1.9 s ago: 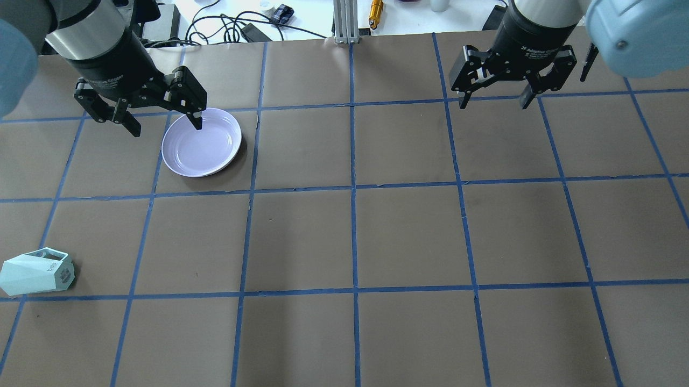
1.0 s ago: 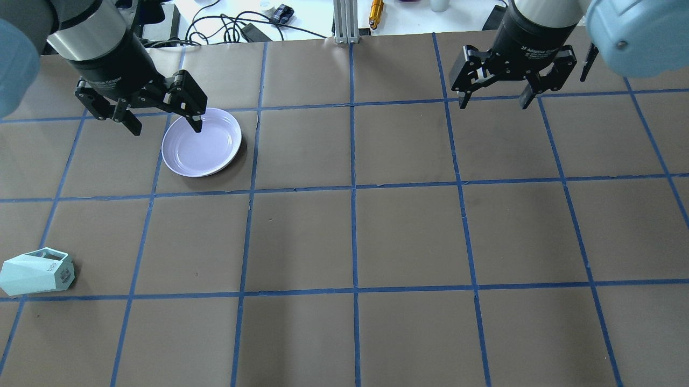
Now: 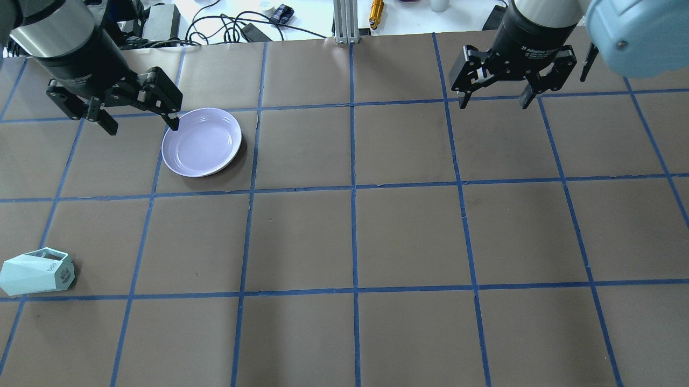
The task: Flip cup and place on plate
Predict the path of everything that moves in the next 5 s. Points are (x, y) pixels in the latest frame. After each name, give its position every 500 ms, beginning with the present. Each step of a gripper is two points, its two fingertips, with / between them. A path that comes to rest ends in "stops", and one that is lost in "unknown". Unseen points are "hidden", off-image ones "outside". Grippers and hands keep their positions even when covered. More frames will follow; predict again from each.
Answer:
robot's left gripper: (117, 132)/(173, 128) (51, 153)/(107, 144) outside/(51, 166) outside/(9, 199) outside outside outside outside (7, 282)/(3, 276) (17, 277)/(11, 274) (23, 276)/(22, 276)

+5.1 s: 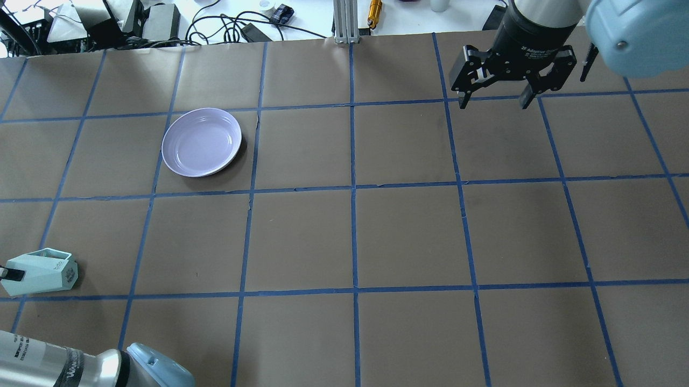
mint green faceted cup: (40, 273) (20, 261) (4, 233) (25, 197) (49, 162) (93, 140) (134, 132) (160, 134) (177, 134) (184, 134) (187, 134)
robot's left gripper: (23, 276)/(22, 276) (10, 266)/(8, 266) outside (1, 199)/(2, 199) (43, 163)/(44, 163) (97, 138)/(100, 138) (147, 127)/(150, 127) (172, 133)/(176, 134) (189, 134)/(193, 135) (191, 136)/(194, 137) (195, 138)/(198, 140)

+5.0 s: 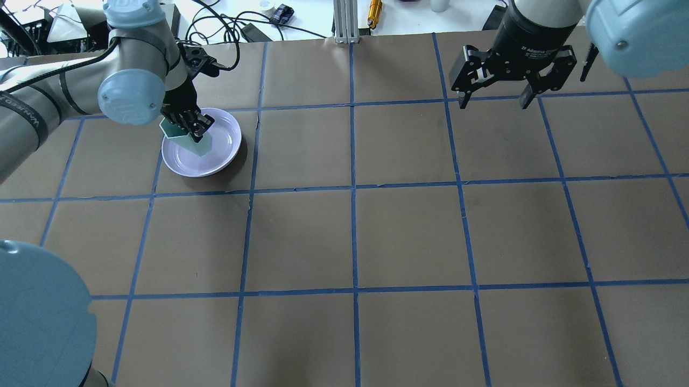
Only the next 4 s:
robot's left gripper: (195, 138)/(198, 140) (198, 140)/(202, 142) (189, 130)/(213, 142) (176, 121)/(209, 137) (158, 126)/(198, 140) (148, 136)/(196, 141) (139, 157)/(193, 154) (141, 165)/(197, 157) (138, 134)/(194, 124)

